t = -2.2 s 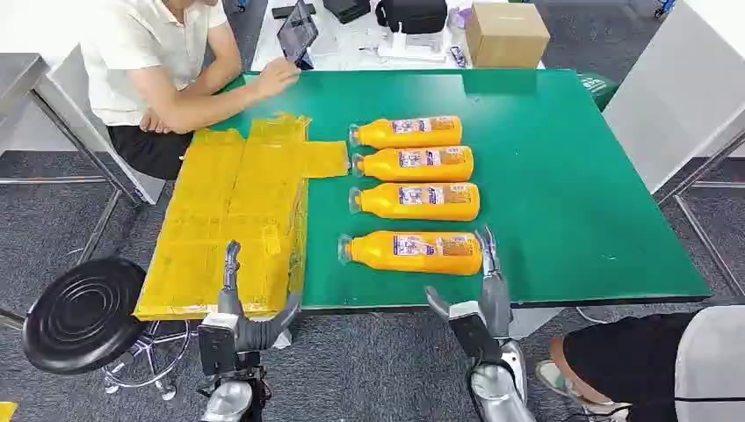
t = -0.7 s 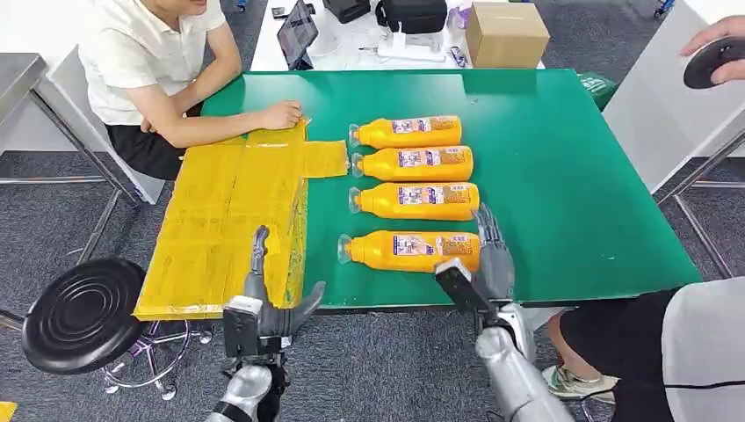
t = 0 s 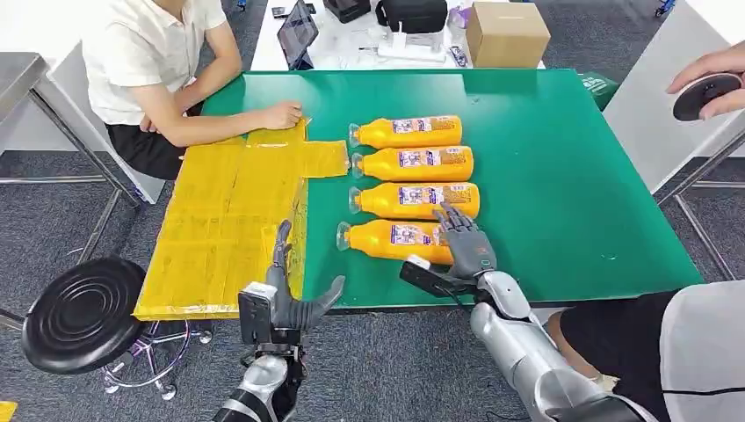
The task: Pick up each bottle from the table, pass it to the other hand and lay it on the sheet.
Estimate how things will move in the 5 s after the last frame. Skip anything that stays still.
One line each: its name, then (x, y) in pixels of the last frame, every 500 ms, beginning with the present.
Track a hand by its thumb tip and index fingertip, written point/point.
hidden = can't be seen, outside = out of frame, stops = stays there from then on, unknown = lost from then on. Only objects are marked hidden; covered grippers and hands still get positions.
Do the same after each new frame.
orange juice bottle: (411, 241) (411, 241) (411, 241) (412, 239) (411, 238) (405, 230) (390, 233) (372, 239) (357, 243) (346, 245) (336, 247)
left robot hand: (342, 277)/(287, 222) (346, 279)/(292, 222) (346, 278)/(291, 223) (348, 277)/(294, 222) (349, 276)/(295, 220) (335, 270)/(283, 224) (336, 273)/(289, 228) (342, 279)/(300, 232) (345, 282)/(308, 234) stops
right robot hand: (417, 261)/(435, 210) (413, 261)/(434, 210) (416, 261)/(433, 210) (424, 259)/(433, 219) (425, 259)/(436, 220) (422, 263)/(436, 224) (409, 272)/(422, 229) (393, 282)/(404, 234) (379, 289)/(389, 237) (368, 291)/(378, 238) (356, 294)/(366, 239)
human hand (operator, black-faced controller) on the right: (701, 114)/(668, 90) (681, 111)/(662, 80) (670, 133)/(657, 107) (674, 146)/(661, 119) (715, 113)/(691, 99) (735, 101)/(720, 73) outside outside outside outside outside
human hand (operator, red bracelet) on the left: outside outside outside outside outside outside outside outside (715, 82)/(698, 94) (724, 89)/(708, 101) (733, 95)/(718, 108)

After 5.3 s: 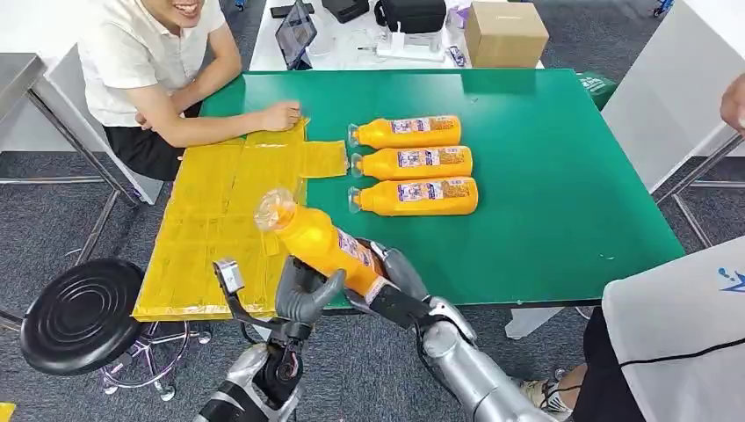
orange juice bottle: (329, 248) (327, 252) (323, 253) (315, 250) (293, 242) (257, 232) (259, 215) (274, 225) (282, 237) (284, 240) (286, 242)
left robot hand: (342, 273)/(312, 233) (342, 273)/(314, 235) (339, 273)/(313, 235) (328, 269)/(303, 234) (302, 251)/(269, 228) (278, 239)/(237, 219) (285, 231)/(251, 191) (293, 237)/(288, 198) (297, 254)/(301, 210) (302, 267)/(302, 207) (312, 257)/(300, 190)
right robot hand: (349, 295)/(360, 240) (349, 298)/(352, 238) (346, 303)/(344, 234) (347, 308)/(345, 229) (384, 295)/(398, 228) (479, 268)/(502, 209) (498, 263)/(524, 206) (486, 259)/(506, 202) (481, 258)/(498, 203) (480, 257)/(496, 205) (477, 261)/(494, 208)
human hand (seated person's right) on the left: (296, 104)/(302, 113) (296, 104)/(302, 113) (296, 104)/(302, 113) (296, 104)/(302, 113) (296, 104)/(302, 113) (296, 104)/(302, 113) (297, 105)/(303, 114) (297, 105)/(303, 115) (298, 107)/(304, 116) (299, 108)/(305, 117) (316, 122)/(321, 133)
human hand (operator, red bracelet) on the left: (738, 99)/(724, 112) (742, 95)/(734, 109) (743, 97)/(740, 111) (738, 97)/(731, 113) (704, 62)/(677, 86) (648, 51)/(614, 76) (616, 57)/(588, 79) (584, 87)/(558, 109) (576, 103)/(551, 126) (621, 63)/(596, 88) (663, 16)/(637, 41)

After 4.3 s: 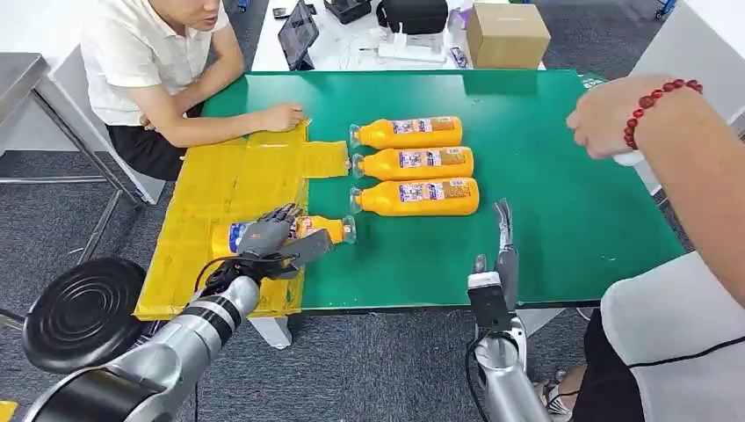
orange juice bottle: (282, 238) (286, 242) (286, 242) (286, 242) (284, 242) (275, 233) (271, 191) (267, 149) (264, 124) (261, 120) (260, 119)
orange juice bottle: (416, 197) (416, 197) (416, 197) (427, 223) (436, 243) (436, 240) (437, 240) (439, 239) (440, 241) (428, 237) (411, 247)
left robot hand: (298, 265)/(299, 207) (307, 272)/(306, 206) (319, 235)/(290, 167) (334, 241)/(290, 172) (351, 247)/(295, 177) (370, 256)/(315, 183) (379, 257)/(327, 182) (388, 259)/(339, 181) (396, 259)/(347, 180) (364, 276)/(314, 208) (343, 291)/(294, 226)
right robot hand: (481, 256)/(497, 204) (478, 259)/(495, 206) (474, 263)/(492, 211) (455, 267)/(477, 215) (439, 268)/(463, 217) (437, 259)/(456, 213) (442, 261)/(456, 216) (448, 262)/(455, 220) (452, 265)/(456, 222) (440, 270)/(449, 225) (423, 286)/(432, 237)
human hand (seated person's right) on the left: (299, 107)/(305, 117) (298, 108)/(304, 118) (342, 143)/(347, 156) (345, 198)/(367, 203) (342, 244)/(376, 241) (316, 245)/(346, 233) (310, 205)/(330, 201) (303, 166)/(314, 169) (301, 141)/(307, 150) stops
human hand (seated person's left) on the right: (147, 115)/(141, 127) (149, 117)/(143, 128) (153, 111)/(143, 126) (160, 114)/(152, 132) (166, 117)/(160, 137) (166, 118)/(160, 139) (167, 120)/(160, 140) (169, 122)/(161, 141) (168, 121)/(161, 140) (165, 119)/(158, 137) (163, 116)/(156, 135)
human hand (operator, black-faced controller) on the right: outside outside (733, 56)/(729, 19) (704, 54)/(689, 26) (674, 56)/(651, 37) (648, 74)/(625, 54) (647, 84)/(626, 64) (646, 94)/(627, 74) (663, 68)/(641, 54) outside outside
human hand (operator, red bracelet) on the left: (592, 94)/(568, 119) (663, 16)/(637, 41) outside outside outside outside outside outside outside (734, 21)/(719, 38) (737, 47)/(723, 64)

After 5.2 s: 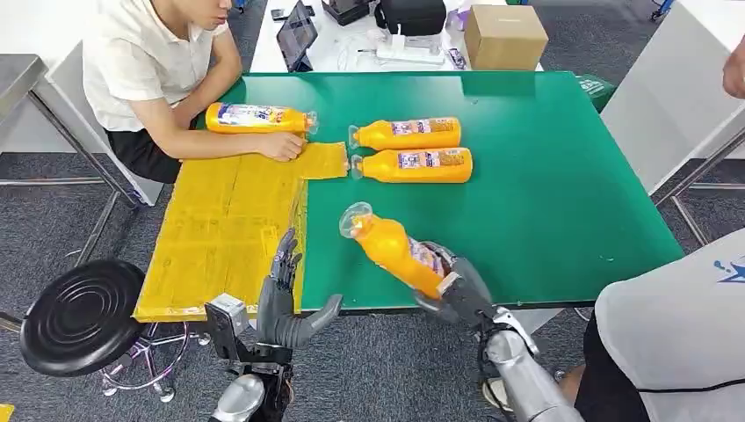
orange juice bottle: (403, 255) (361, 269) (341, 271) (327, 269) (317, 269) (294, 257) (263, 238) (279, 232) (286, 240) (290, 249) (291, 248)
left robot hand: (340, 296)/(292, 228) (357, 301)/(312, 242) (358, 298)/(323, 236) (353, 287)/(326, 232) (342, 285)/(322, 240) (316, 277)/(294, 232) (279, 263)/(251, 213) (287, 247)/(292, 207) (293, 253)/(303, 216) (305, 268)/(309, 213) (317, 268)/(317, 212)
right robot hand: (416, 295)/(424, 244) (378, 309)/(381, 252) (362, 315)/(361, 253) (349, 317)/(347, 253) (342, 321)/(345, 248) (349, 327)/(349, 249) (367, 335)/(357, 253) (360, 315)/(343, 234) (370, 301)/(357, 230) (376, 295)/(368, 228) (377, 297)/(371, 233)
human hand (operator, red bracelet) on the left: (739, 64)/(725, 82) (743, 82)/(732, 98) (743, 98)/(737, 112) (743, 108)/(740, 121) outside outside (610, 78)/(580, 101) (574, 97)/(549, 119) (570, 126)/(549, 147) (598, 93)/(573, 117) (710, 48)/(681, 73)

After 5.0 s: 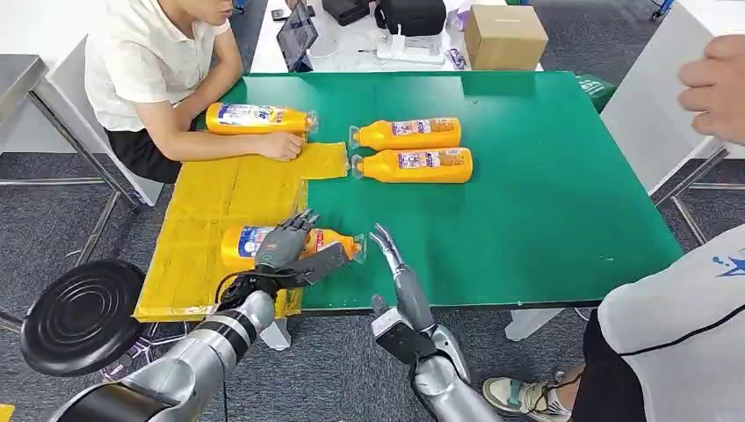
orange juice bottle: (291, 248) (291, 248) (291, 248) (272, 252) (251, 229) (243, 169) (241, 156) stops
orange juice bottle: (414, 164) (414, 164) (440, 195) (424, 251) (423, 250) (419, 250) (411, 249) (409, 248) (413, 242) stops
left robot hand: (317, 268)/(317, 212) (342, 259)/(339, 200) (352, 256)/(310, 189) (345, 280)/(300, 211) (365, 282)/(322, 212) (385, 283)/(344, 210) (396, 284)/(356, 210) (399, 282)/(359, 207) (400, 281)/(360, 206) (375, 283)/(332, 218) (349, 285)/(304, 230)
right robot hand: (377, 297)/(371, 233) (383, 307)/(382, 240) (402, 300)/(428, 230) (469, 287)/(492, 227) (458, 284)/(486, 221) (437, 283)/(460, 224) (424, 280)/(442, 223) (420, 270)/(440, 222) (431, 261)/(442, 224) (429, 271)/(444, 231) (428, 281)/(446, 238)
human hand (seated person's right) on the left: (298, 136)/(304, 145) (343, 136)/(355, 143) (383, 215)/(405, 203) (331, 259)/(372, 252) (272, 243)/(316, 240) (256, 178)/(300, 173) (290, 150)/(300, 163) (246, 220)/(253, 231) stops
human hand (operator, black-faced controller) on the right: outside outside outside (680, 35)/(658, 11) (643, 83)/(615, 60) (629, 108)/(599, 86) (620, 114)/(591, 94) (610, 119)/(592, 98) (616, 122)/(597, 101) (659, 115)/(636, 98) (703, 107)/(675, 95)

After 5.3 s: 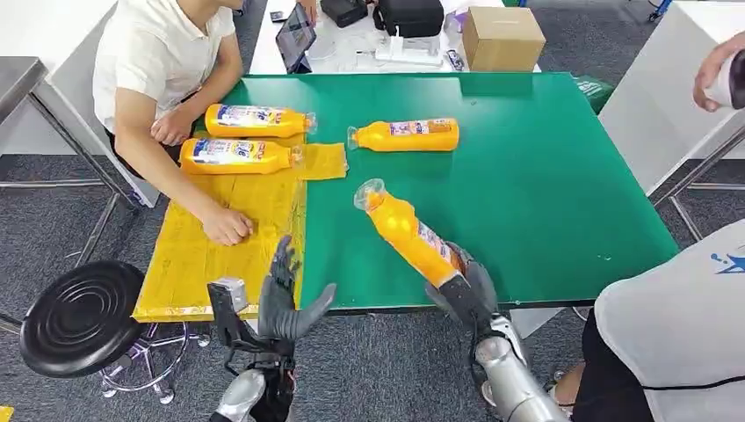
orange juice bottle: (417, 240) (352, 266) (326, 276) (322, 275) (303, 275) (295, 265) (287, 255) (279, 245) (280, 251) stops
left robot hand: (334, 286)/(287, 237) (341, 296)/(303, 249) (341, 287)/(307, 238) (340, 284)/(306, 232) (313, 280)/(302, 242) (307, 273)/(300, 235) (300, 266)/(299, 227) (293, 259)/(298, 219) (307, 263)/(311, 221) (327, 252)/(313, 201) (345, 240)/(313, 180)
right robot hand: (427, 287)/(447, 242) (381, 308)/(385, 256) (361, 322)/(360, 263) (354, 319)/(355, 262) (336, 329)/(341, 248) (352, 323)/(356, 241) (367, 317)/(371, 234) (382, 311)/(385, 226) (376, 306)/(377, 227) (371, 309)/(378, 230) (367, 312)/(381, 233)
human hand (seated person's right) on the left: (247, 218)/(254, 228) (247, 218)/(254, 228) (250, 185)/(256, 195) (270, 176)/(283, 190) (249, 200)/(256, 210) (234, 202)/(240, 211) (218, 203)/(224, 212) (203, 204)/(208, 213) (203, 204)/(209, 213) (212, 193)/(218, 204) (221, 182)/(227, 195)
human hand (operator, black-faced controller) on the right: (729, 103)/(698, 93) (736, 136)/(708, 119) (738, 167)/(715, 145) (739, 164)/(717, 142) outside outside outside outside outside outside outside
human hand (operator, red bracelet) on the left: outside outside outside outside outside outside outside (546, 115)/(524, 135) (594, 85)/(573, 110) (653, 58)/(628, 85) (702, 37)/(673, 65)

